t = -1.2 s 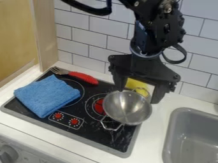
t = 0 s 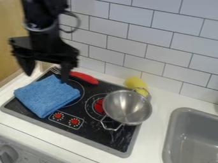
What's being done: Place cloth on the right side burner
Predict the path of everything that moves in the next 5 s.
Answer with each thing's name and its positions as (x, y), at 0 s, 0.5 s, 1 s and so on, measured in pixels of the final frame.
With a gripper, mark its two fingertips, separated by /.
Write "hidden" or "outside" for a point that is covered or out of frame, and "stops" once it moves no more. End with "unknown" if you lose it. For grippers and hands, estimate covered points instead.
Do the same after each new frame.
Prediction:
blue cloth: (47, 96) (47, 96) (47, 96) (47, 95) (47, 94) (61, 93) (83, 100) (101, 97) (112, 95) stops
steel pan with wire handles: (127, 108) (127, 108) (127, 108) (127, 108) (127, 108) (127, 108) (127, 108) (139, 111) (146, 113) stops
yellow toy banana: (137, 86) (137, 86) (137, 86) (137, 86) (137, 86) (137, 86) (137, 86) (139, 86) (141, 86) stops
black robot gripper: (29, 76)/(64, 83) (24, 80)/(57, 84) (18, 84)/(49, 84) (18, 90)/(47, 89) (21, 97)/(49, 96) (37, 95)/(64, 95) (62, 101)/(89, 102) (83, 99)/(110, 99) (97, 97)/(124, 97) (98, 93)/(124, 95) (91, 80)/(120, 82)

